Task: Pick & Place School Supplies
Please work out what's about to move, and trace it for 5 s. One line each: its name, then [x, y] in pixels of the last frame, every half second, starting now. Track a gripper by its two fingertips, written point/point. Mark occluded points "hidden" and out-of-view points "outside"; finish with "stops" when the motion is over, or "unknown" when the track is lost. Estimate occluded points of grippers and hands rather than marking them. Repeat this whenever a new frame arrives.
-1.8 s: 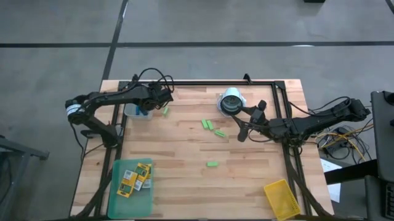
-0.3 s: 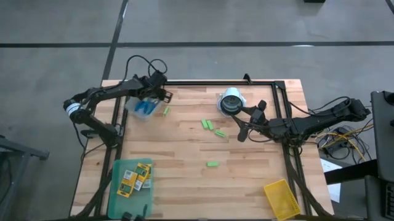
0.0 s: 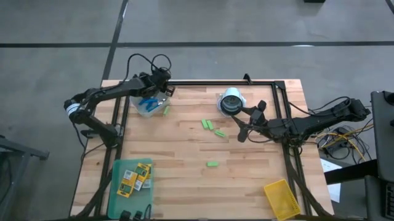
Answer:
robot's left gripper: [158, 80]/[163, 83] [167, 76]/[172, 80] [168, 99]/[174, 102] [163, 106]/[169, 108] [163, 107]/[168, 109] [164, 109]/[168, 112] [164, 112]/[168, 114] [164, 110]/[168, 112] [165, 111]/[166, 112] [169, 107]/[170, 107] [187, 96]/[188, 97]

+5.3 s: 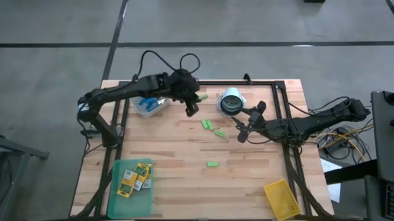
green eraser: [202, 98] [211, 112] [218, 121] [220, 121] [219, 121] [218, 122] [217, 122] [217, 122] [217, 122] [218, 119] [222, 119]
robot's left gripper: [199, 98]/[199, 100] [207, 119]/[207, 121] [215, 119]/[215, 121] [217, 120]/[217, 122] [217, 120]/[217, 122] [217, 120]/[217, 122] [217, 121]/[217, 123] [218, 117]/[217, 123] [218, 115]/[217, 125] [217, 116]/[216, 127] [204, 110]/[205, 120]
robot's right gripper: [232, 116]/[237, 109] [227, 127]/[229, 117] [227, 129]/[229, 119] [221, 131]/[223, 120] [221, 126]/[222, 118] [222, 123]/[222, 122] [222, 122]/[222, 122] [222, 122]/[222, 122] [222, 123]/[222, 122] [222, 119]/[222, 118] [226, 118]/[226, 117]

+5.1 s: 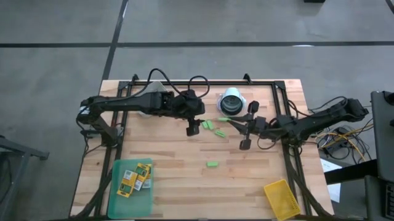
green eraser: [223, 119] [240, 141] [259, 165] [280, 188] hidden hidden hidden hidden [272, 198] stops
robot's left gripper: [202, 109]/[204, 119] [201, 108]/[203, 119] [200, 105]/[202, 116] [200, 105]/[202, 116] [200, 104]/[202, 114] [200, 104]/[202, 114] [200, 103]/[203, 114] [200, 103]/[203, 114] [200, 103]/[203, 113] [200, 103]/[203, 114] [204, 100]/[206, 111]
robot's right gripper: [227, 120]/[228, 118] [240, 138]/[240, 137] [257, 160]/[257, 160] [276, 182]/[276, 182] [277, 196]/[277, 195] [275, 197]/[276, 196] [274, 198]/[276, 194] [274, 199]/[276, 193] [280, 191]/[281, 186] [246, 140]/[248, 136] [240, 125]/[243, 122]

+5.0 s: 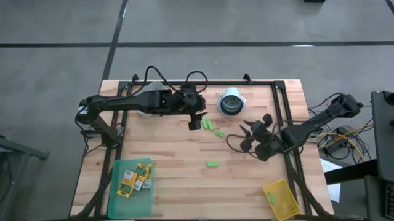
robot's left gripper: [204, 100]/[206, 111] [203, 94]/[205, 105] [188, 97]/[190, 108] [183, 100]/[185, 111] [183, 100]/[185, 111] [183, 100]/[185, 111] [183, 100]/[185, 111] [182, 101]/[185, 112] stops
robot's right gripper: [240, 125]/[243, 122] [232, 129]/[234, 125] [226, 132]/[227, 128] [217, 133]/[219, 129] [218, 135]/[219, 132] [219, 135]/[220, 131] [219, 135]/[220, 132] [219, 135]/[220, 132] [218, 131]/[219, 129] [217, 132]/[218, 129] [220, 134]/[220, 131]

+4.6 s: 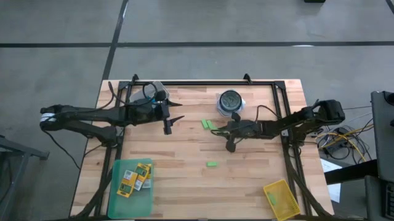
green eraser: [217, 129] [222, 131] [238, 141] [263, 169] [274, 187] [279, 197] hidden hidden hidden [282, 204] [282, 204]
robot's right gripper: [217, 132]/[218, 130] [222, 133]/[222, 130] [238, 143]/[238, 141] [264, 169]/[264, 169] [277, 185]/[278, 184] [279, 197]/[281, 196] [280, 200]/[282, 198] [280, 197]/[282, 195] [279, 199]/[283, 194] [282, 200]/[285, 197] [254, 175]/[254, 171]

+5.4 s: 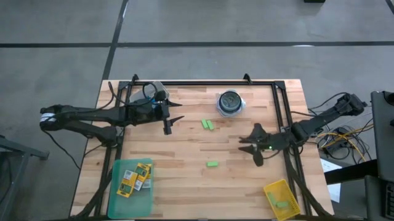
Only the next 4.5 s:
green eraser: [212, 164] [212, 164] [212, 164] [212, 164] [212, 164] [212, 164] [212, 164] [215, 162] [222, 160] [228, 157]
robot's right gripper: [238, 149]/[239, 143] [226, 148]/[226, 141] [220, 155]/[220, 148] [216, 162]/[216, 156] [213, 166]/[212, 159] [212, 167]/[211, 161] [212, 166]/[211, 160] [212, 163]/[212, 160] [212, 162]/[212, 160] [230, 159]/[229, 156]

